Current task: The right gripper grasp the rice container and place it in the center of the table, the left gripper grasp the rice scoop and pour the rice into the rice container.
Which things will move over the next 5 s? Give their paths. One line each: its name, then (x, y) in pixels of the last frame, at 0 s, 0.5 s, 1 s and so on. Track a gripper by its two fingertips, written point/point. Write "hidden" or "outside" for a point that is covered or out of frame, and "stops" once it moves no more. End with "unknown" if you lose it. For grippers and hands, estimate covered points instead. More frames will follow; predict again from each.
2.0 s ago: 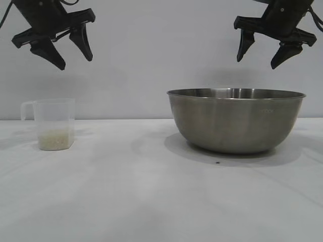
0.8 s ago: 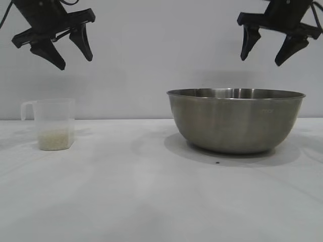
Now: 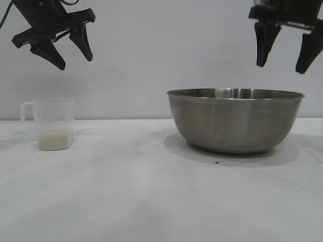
stainless steel bowl: (236, 120) (236, 120) (240, 120) (209, 120) (179, 125) (181, 127) stops
right gripper: (260, 66)/(300, 73) (261, 99)/(303, 106) (290, 111)/(297, 112) (261, 110)/(267, 111) (232, 114)/(241, 116) (221, 117)/(247, 124) (215, 78)/(254, 87) outside outside outside outside

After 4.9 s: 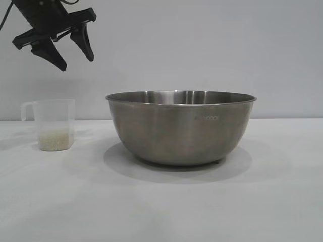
left gripper: (65, 70)/(92, 60) (65, 70)/(92, 60) (65, 70)/(92, 60) (66, 71)/(93, 61) (67, 75)/(94, 65) (41, 31)/(71, 21) outside outside outside outside outside

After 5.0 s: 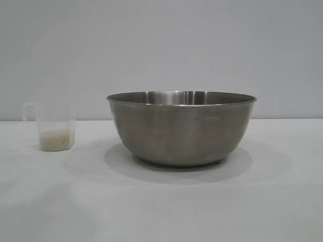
left gripper: outside outside outside (14, 113)/(11, 101) (20, 92)/(5, 98) (18, 90)/(5, 99) (17, 96)/(9, 103) (22, 106)/(14, 112) (27, 113)/(17, 112) (32, 120)/(19, 112) (40, 117)/(29, 110)

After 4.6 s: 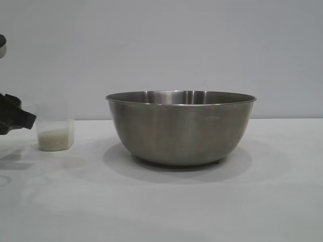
clear plastic measuring cup: (52, 125) (55, 121) (58, 118) (60, 114) (84, 52) (114, 40) (145, 28) (164, 23) (169, 23) (170, 22) (172, 21)
left gripper: (33, 122)/(20, 112) (42, 116)/(32, 109) (51, 109)/(43, 106) (60, 103)/(55, 102) (73, 40)/(70, 33) (104, 24)/(101, 19) (135, 7)/(132, 6) (161, 0)/(158, 0) (173, 0)/(171, 0) (180, 0)/(177, 0) (186, 0)/(184, 0)

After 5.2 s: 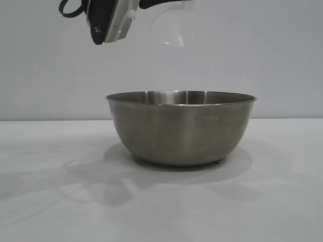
clear plastic measuring cup: (172, 21) (173, 19) (175, 16) (173, 13) (136, 5) (89, 25) (65, 75) (64, 119) (66, 128) (68, 128) (70, 129)
left gripper: (189, 0)/(187, 0) (190, 0)/(188, 0) (192, 0)/(189, 0) outside outside (90, 17)/(86, 15) (76, 62)/(72, 61) (71, 105)/(67, 103) (63, 113)/(56, 114) (52, 114)/(42, 118) (41, 115)/(28, 123)

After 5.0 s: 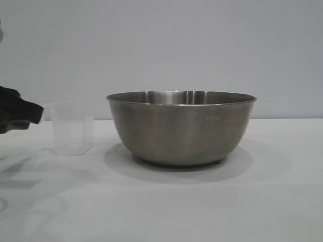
left gripper: (41, 115)/(28, 123) (17, 109)/(11, 92) (9, 96)/(3, 55) (13, 79)/(4, 18) outside outside outside outside outside outside outside

